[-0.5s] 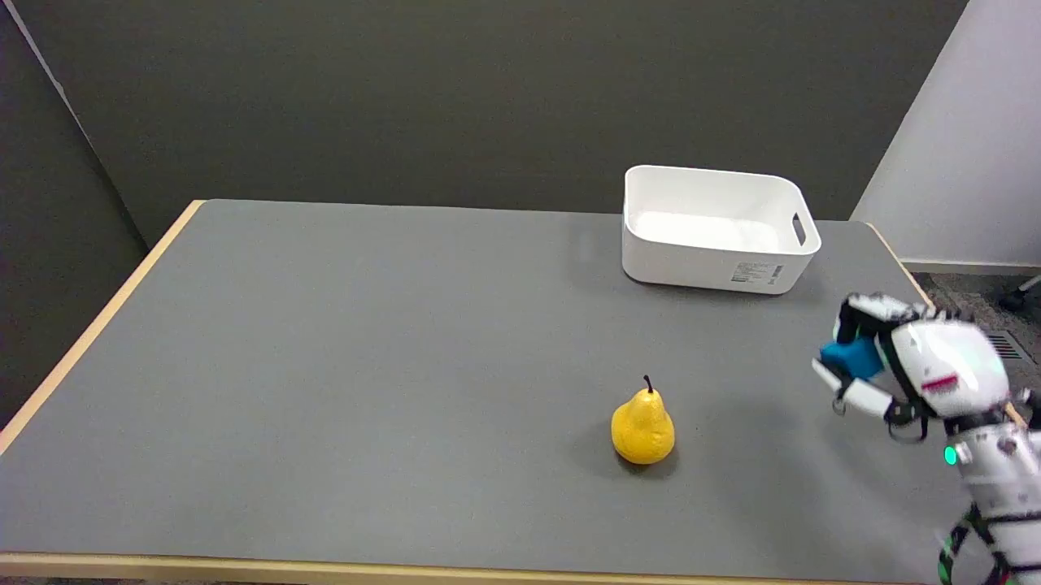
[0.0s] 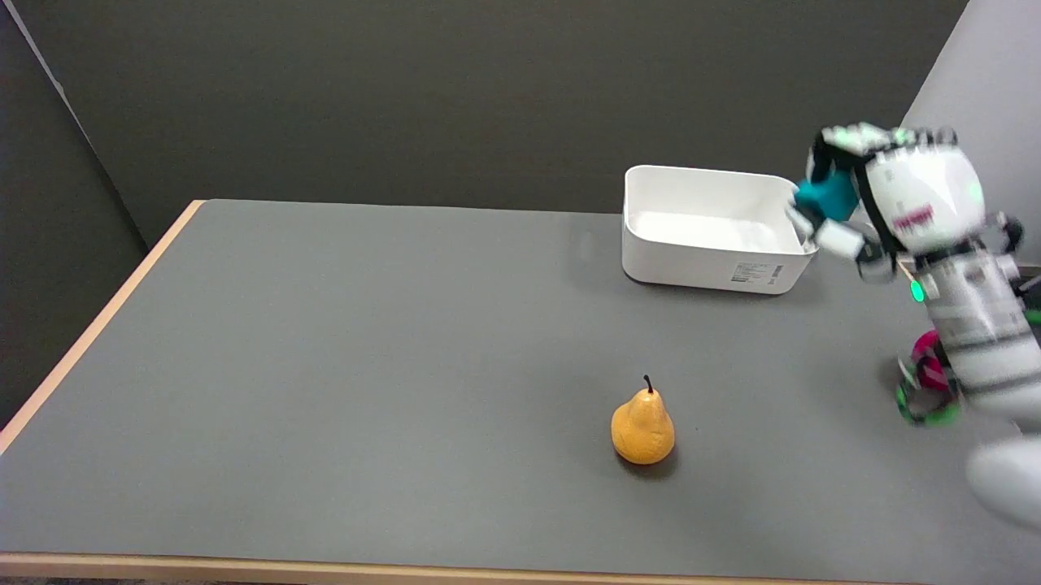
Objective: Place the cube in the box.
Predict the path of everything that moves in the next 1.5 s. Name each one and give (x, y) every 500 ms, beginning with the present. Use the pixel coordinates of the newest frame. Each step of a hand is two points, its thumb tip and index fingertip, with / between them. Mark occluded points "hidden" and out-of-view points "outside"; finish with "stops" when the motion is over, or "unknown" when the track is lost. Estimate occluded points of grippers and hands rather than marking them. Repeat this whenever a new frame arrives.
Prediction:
teal cube: (826, 195) (771, 132) (713, 174) (654, 216)
white five-fingered robot hand: (792, 210)/(812, 175) (737, 143)/(755, 114) (703, 161)/(726, 114) (669, 178)/(697, 114)

